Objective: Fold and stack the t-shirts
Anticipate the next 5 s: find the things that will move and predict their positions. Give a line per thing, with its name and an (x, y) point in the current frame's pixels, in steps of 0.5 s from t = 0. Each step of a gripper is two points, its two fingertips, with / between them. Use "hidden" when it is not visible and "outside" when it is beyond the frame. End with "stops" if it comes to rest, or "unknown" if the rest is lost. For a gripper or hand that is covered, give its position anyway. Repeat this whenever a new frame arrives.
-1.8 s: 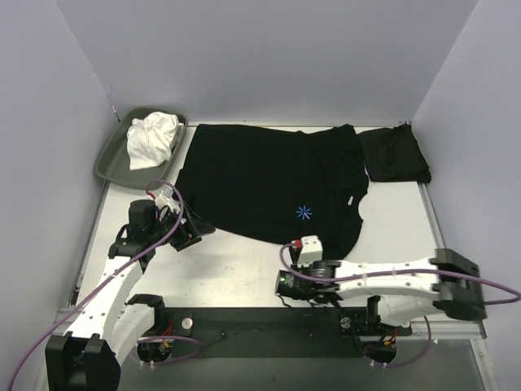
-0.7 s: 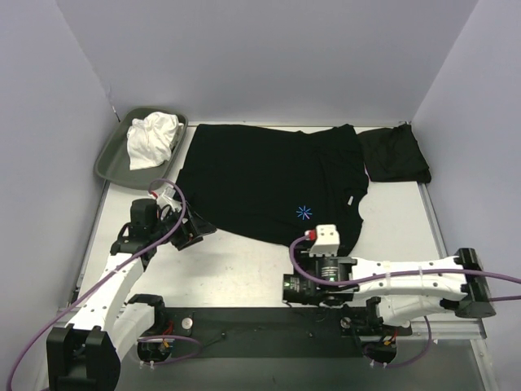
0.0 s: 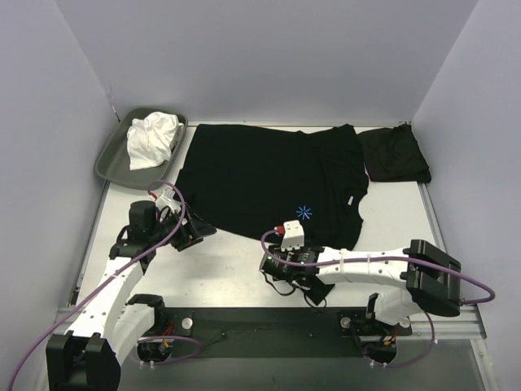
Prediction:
right gripper: (275, 256)/(277, 274) (269, 257)/(270, 277) (272, 256)/(274, 276) (274, 255)/(275, 274) (264, 256)/(267, 279) (250, 256)/(255, 288) (263, 247)/(266, 282) (293, 246)/(291, 276) (298, 241)/(295, 270) (298, 239)/(294, 269) (311, 242)/(305, 271)

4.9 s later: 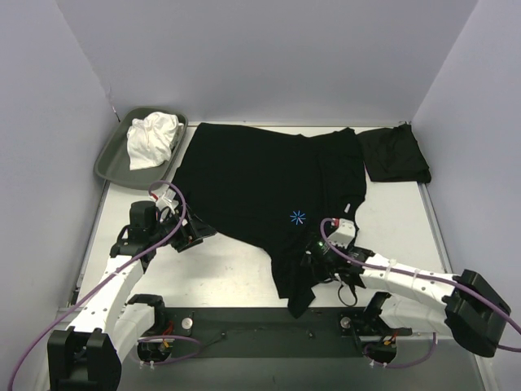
left gripper: (216, 232)/(203, 240) (216, 232)/(203, 240) (216, 232)/(203, 240) (216, 232)/(203, 240) (216, 232)/(203, 240) (216, 232)/(203, 240) (216, 232)/(203, 240) (216, 232)/(203, 240) (218, 227)/(205, 236) (223, 212)/(208, 221) (227, 198)/(211, 206)
right gripper: (309, 243)/(304, 271) (321, 238)/(313, 270) (302, 263)/(298, 287) (280, 293)/(282, 306) (273, 294)/(276, 307) (271, 286)/(275, 302) (271, 287)/(274, 303) (300, 270)/(300, 306) (324, 245)/(322, 297) (317, 221)/(314, 263) (310, 197)/(305, 228)

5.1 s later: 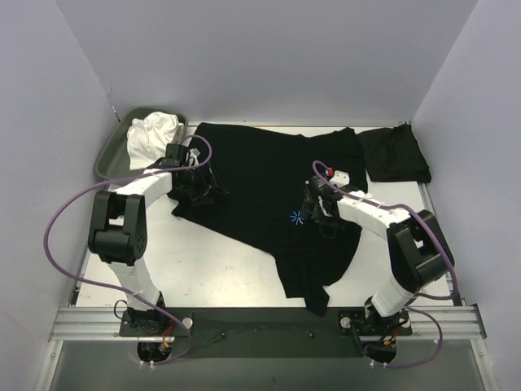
black t-shirt with blue star: (278, 191) (278, 190) (281, 180) stops
left gripper: (229, 193)/(212, 202) (234, 193)/(220, 202) (230, 195)/(216, 204) (223, 196)/(208, 206) (216, 198)/(201, 208) (213, 201)/(197, 211) (213, 204)/(196, 214) (213, 208)/(196, 217) (213, 209)/(196, 219) stops
right gripper: (308, 190)/(303, 218) (309, 171)/(300, 198) (314, 148)/(305, 172) (307, 180)/(302, 208) (300, 213)/(299, 245) (289, 233)/(291, 267) (275, 243)/(279, 278) (260, 252)/(266, 288) (274, 243)/(276, 279) (294, 245)/(295, 279) (300, 267)/(301, 290)

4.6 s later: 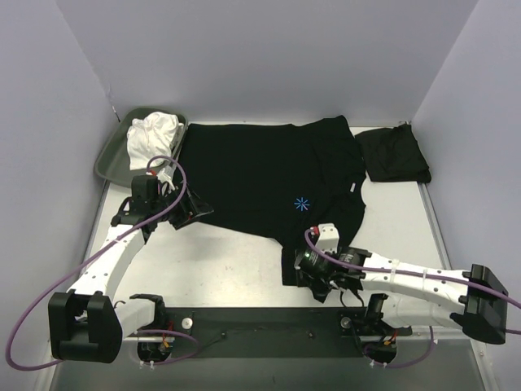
left gripper: (213, 211)/(196, 220) (214, 212)/(197, 221) (214, 212)/(197, 221) (214, 213)/(197, 222) (214, 213)/(198, 222) (213, 214)/(198, 222) (213, 214)/(198, 222) (213, 215)/(197, 223) (212, 215)/(196, 223) (216, 208)/(199, 217) (220, 200)/(203, 209)
right gripper: (299, 251)/(300, 284) (299, 271)/(300, 291) (291, 272)/(291, 290) (306, 268)/(305, 286) (325, 265)/(323, 283) (291, 261)/(290, 278) (280, 262)/(280, 278) (275, 267)/(274, 283) (270, 262)/(267, 285) (283, 240)/(279, 265) (300, 218)/(296, 242)

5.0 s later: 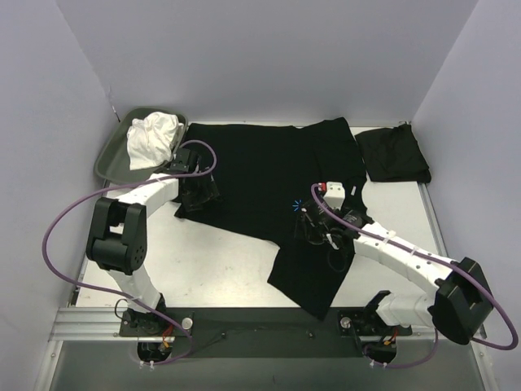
left gripper: (221, 199)/(204, 209) (218, 208)/(200, 219) (218, 225)/(199, 235) (214, 229)/(197, 237) (208, 210)/(194, 219) (204, 209)/(188, 219) (198, 220)/(180, 232) (192, 232)/(172, 247) (183, 235)/(168, 250) (175, 237)/(164, 251) (170, 234)/(162, 248)
right gripper: (301, 216)/(297, 239) (306, 217)/(301, 246) (311, 216)/(306, 249) (316, 211)/(309, 244) (321, 203)/(311, 236) (326, 208)/(314, 239) (322, 211)/(312, 245) (315, 216)/(308, 252) (315, 219)/(308, 255) (316, 222)/(309, 258) (316, 223)/(309, 259)

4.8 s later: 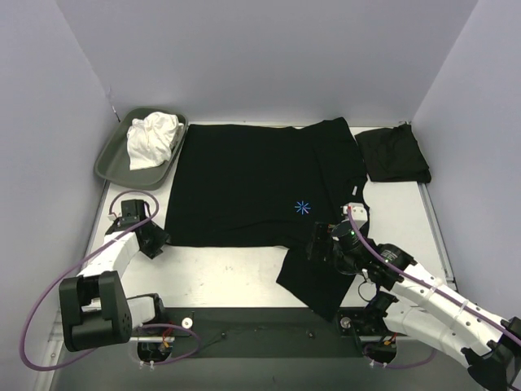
left gripper: (170, 238)/(162, 252) (169, 229)/(162, 242) (167, 222)/(164, 233) (168, 227)/(164, 235) (176, 232)/(172, 238) (179, 233)/(175, 238) stops
right gripper: (317, 223)/(309, 259) (315, 223)/(308, 260) (314, 224)/(307, 261) (323, 240)/(316, 276) (319, 266)/(315, 304) (314, 273)/(313, 311) (310, 275)/(311, 312) (309, 276)/(311, 310) (315, 283)/(316, 309) (316, 289)/(317, 308) (316, 290)/(317, 308)

